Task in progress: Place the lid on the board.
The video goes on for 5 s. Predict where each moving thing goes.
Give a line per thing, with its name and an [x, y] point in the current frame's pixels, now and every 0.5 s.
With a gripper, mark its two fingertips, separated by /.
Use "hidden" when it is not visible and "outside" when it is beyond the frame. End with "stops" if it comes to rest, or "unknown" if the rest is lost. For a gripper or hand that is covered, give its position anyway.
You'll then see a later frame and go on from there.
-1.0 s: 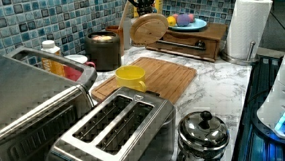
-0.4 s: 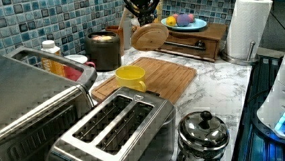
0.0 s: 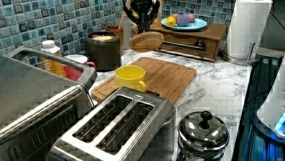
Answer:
round wooden lid: [147, 41] [159, 52] [168, 57] [163, 60] [160, 62] [159, 62] stops
robot gripper: [141, 35]/[148, 34] [155, 45]/[161, 45] [163, 52]/[170, 52] [155, 42]/[172, 42] [150, 38]/[172, 38] [150, 41]/[172, 41] [149, 45]/[172, 45] stops

